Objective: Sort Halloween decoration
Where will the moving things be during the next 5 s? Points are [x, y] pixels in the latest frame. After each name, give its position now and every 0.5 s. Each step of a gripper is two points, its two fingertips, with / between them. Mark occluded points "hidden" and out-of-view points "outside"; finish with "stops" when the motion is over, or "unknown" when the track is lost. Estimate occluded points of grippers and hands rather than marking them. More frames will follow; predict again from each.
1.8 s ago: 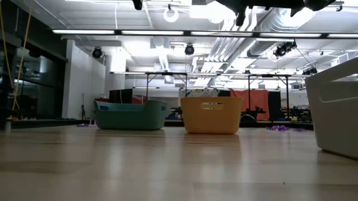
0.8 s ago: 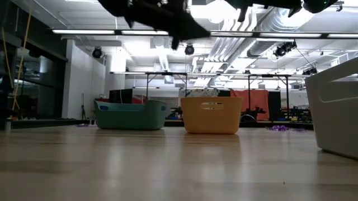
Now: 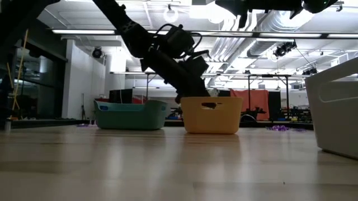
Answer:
green plastic basket: [131, 115] [131, 115] [131, 115] [131, 115] [133, 115] [140, 115] [140, 115] [140, 115] [142, 115] [141, 110] [139, 110]
robot's left gripper: [214, 106]/[214, 106] [175, 75]/[179, 74] [104, 83]/[111, 82] [82, 109]/[90, 109] [91, 104]/[99, 103] [98, 92]/[105, 91] [88, 109]/[95, 108] [91, 120]/[96, 120] [92, 123]/[97, 123] [91, 124]/[94, 125] [90, 124]/[93, 125]
robot's right gripper: outside/[216, 2] outside/[216, 5] outside/[217, 9] [216, 3]/[217, 13] [215, 10]/[217, 20] stops

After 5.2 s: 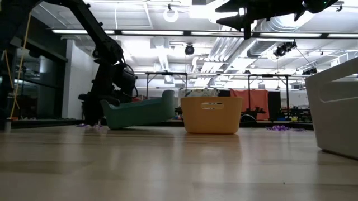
robot's left gripper: [87, 123]/[90, 124] [89, 124]/[91, 124] [85, 128]/[87, 129] [90, 125]/[90, 125] [94, 113]/[94, 113] [121, 77]/[121, 77] [160, 15]/[160, 15] outside [193, 40]/[193, 40] [211, 91]/[211, 91] [209, 116]/[209, 116]
robot's right gripper: [215, 12]/[217, 21] [215, 12]/[217, 21] [215, 12]/[217, 22] [215, 13]/[217, 22] [215, 13]/[217, 22] [215, 20]/[217, 29] [215, 8]/[216, 17] outside/[215, 9] outside/[216, 3] outside/[216, 4] outside/[216, 8]

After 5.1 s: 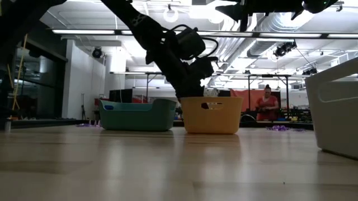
purple toy spider: [82, 125] [82, 125] [82, 125] [82, 125] [82, 125] [82, 125] [82, 125] [82, 125] [79, 125] [74, 126] [72, 126]
robot's left gripper: [209, 116]/[209, 116] [207, 110]/[209, 109] [173, 36]/[176, 32] [144, 12]/[146, 5] [144, 11]/[145, 3] [143, 18]/[145, 11] [92, 88]/[99, 88] [79, 113]/[87, 115] [76, 121]/[84, 123] [83, 119]/[91, 121] [78, 105]/[86, 107]
robot's right gripper: outside/[216, 9] outside/[216, 10] outside/[217, 2] outside/[217, 4] outside outside outside/[216, 1] [215, 0]/[215, 10] [215, 7]/[215, 17] [215, 11]/[215, 20] [215, 11]/[215, 20]

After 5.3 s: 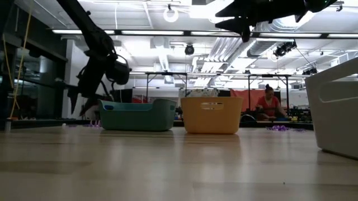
small white ball: [64, 125] [64, 125] [66, 126] [67, 126] [72, 126] [75, 126] [77, 126] [79, 126] stops
robot's left gripper: [72, 113]/[79, 114] [64, 116]/[64, 116] [65, 117]/[65, 117] [65, 123]/[65, 123] [73, 124]/[73, 124] [80, 111]/[80, 111] [88, 107]/[88, 107] [80, 110]/[83, 110] [77, 118]/[85, 119] [78, 120]/[87, 121] [76, 124]/[84, 126]
robot's right gripper: [215, 16]/[216, 26] [216, 20]/[217, 29] [216, 20]/[217, 29] [216, 21]/[217, 31] [216, 21]/[217, 31] [216, 21]/[217, 31] [216, 22]/[217, 31] [217, 27]/[218, 35] [218, 30]/[219, 38] stops

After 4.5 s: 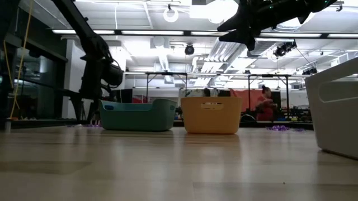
robot's left gripper: [78, 120]/[87, 122] [76, 124]/[84, 126] [81, 124]/[86, 124] [84, 124]/[89, 125] [89, 115]/[93, 116] [88, 115]/[88, 115] [87, 121]/[86, 121] [82, 119]/[80, 118] [78, 121]/[76, 121] [76, 121]/[73, 121] [88, 123]/[86, 123]
robot's right gripper: [218, 30]/[220, 39] [218, 31]/[220, 39] [219, 33]/[221, 42] [220, 35]/[222, 44] [220, 36]/[222, 44] [220, 37]/[222, 45] [220, 39]/[223, 47] stops

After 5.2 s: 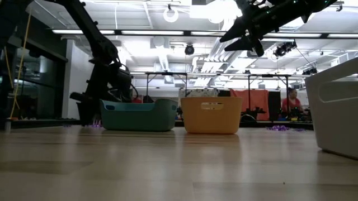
small white ball: hidden hidden hidden hidden [68, 126] [56, 128] [57, 128] [58, 128] stops
robot's left gripper: [85, 124]/[82, 124] [82, 127]/[81, 127] [81, 127]/[81, 127] [93, 116]/[93, 116] [117, 82]/[117, 82] [115, 76]/[115, 76] [95, 70]/[95, 70] [80, 76]/[76, 74] [64, 101]/[52, 100] [65, 121]/[53, 120] [58, 132]/[45, 133]

